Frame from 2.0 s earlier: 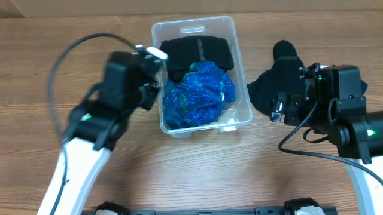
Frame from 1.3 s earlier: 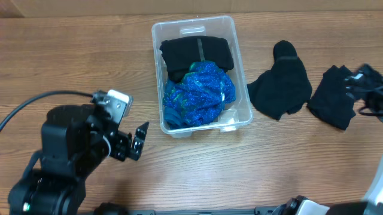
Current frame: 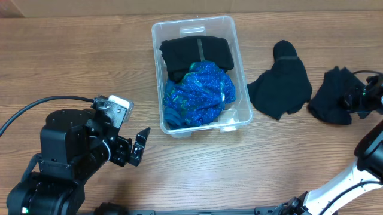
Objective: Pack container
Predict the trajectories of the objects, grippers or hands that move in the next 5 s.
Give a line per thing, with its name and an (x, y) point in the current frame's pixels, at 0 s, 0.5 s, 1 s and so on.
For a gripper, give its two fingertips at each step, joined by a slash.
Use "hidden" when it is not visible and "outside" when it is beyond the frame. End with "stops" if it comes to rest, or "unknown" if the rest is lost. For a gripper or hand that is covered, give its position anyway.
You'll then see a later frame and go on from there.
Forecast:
folded black cloth bundle: (335, 96) (350, 36) (191, 45) (190, 41) (188, 37) (184, 31) (186, 33) (193, 44) stops
robot's right gripper: (340, 102)/(341, 103) (349, 30)/(351, 31) (204, 45)/(206, 45) (189, 40)/(191, 40) (183, 44)/(185, 45) (195, 6)/(195, 9) (197, 4)/(199, 30) (210, 39)/(219, 72) (312, 45)/(336, 69) (291, 87)/(309, 107) (285, 85)/(300, 104)

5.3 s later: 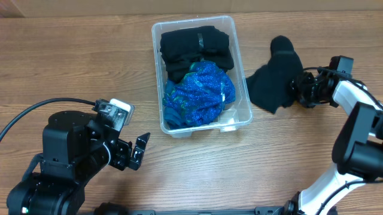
black garment with narrow taped end: (276, 77) (280, 68) (282, 47) (200, 55) (197, 61) (204, 77) (206, 85) (206, 88) stops
robot's left gripper: (114, 119)/(149, 135) (114, 120)/(149, 135) (114, 121)/(149, 137) (114, 122)/(149, 137) (114, 122)/(149, 137) (114, 122)/(149, 137) (114, 122)/(149, 137) (114, 122)/(149, 137) (114, 122)/(149, 137) (114, 122)/(149, 137) (117, 130)/(151, 146)
robot's right gripper: (286, 86)/(294, 96) (294, 76)/(294, 76) (305, 27)/(305, 27) (205, 45)/(205, 45) (216, 47)/(216, 47) (202, 86)/(202, 86) (191, 98)/(200, 121) (185, 95)/(202, 113) (189, 83)/(189, 84) (207, 103)/(207, 103) (259, 137)/(259, 137)

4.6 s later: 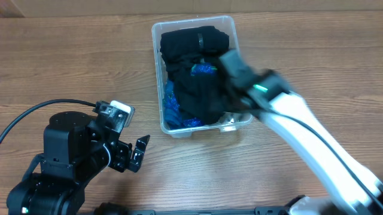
robot's left gripper: (114, 122)/(149, 137) (117, 133)/(151, 149) (110, 169)/(146, 189) (112, 180)/(146, 197) (100, 161)/(138, 173) (101, 131)/(135, 134) (106, 134)/(137, 134) stops
robot's right gripper: (221, 100)/(221, 100) (260, 148)/(261, 148) (246, 140)/(270, 139) (249, 154)/(274, 155) (250, 157)/(276, 159) (250, 157)/(276, 159) (250, 157)/(276, 159) (250, 158)/(276, 160) (278, 135)/(306, 144) (281, 123)/(306, 132) (281, 123)/(306, 132)

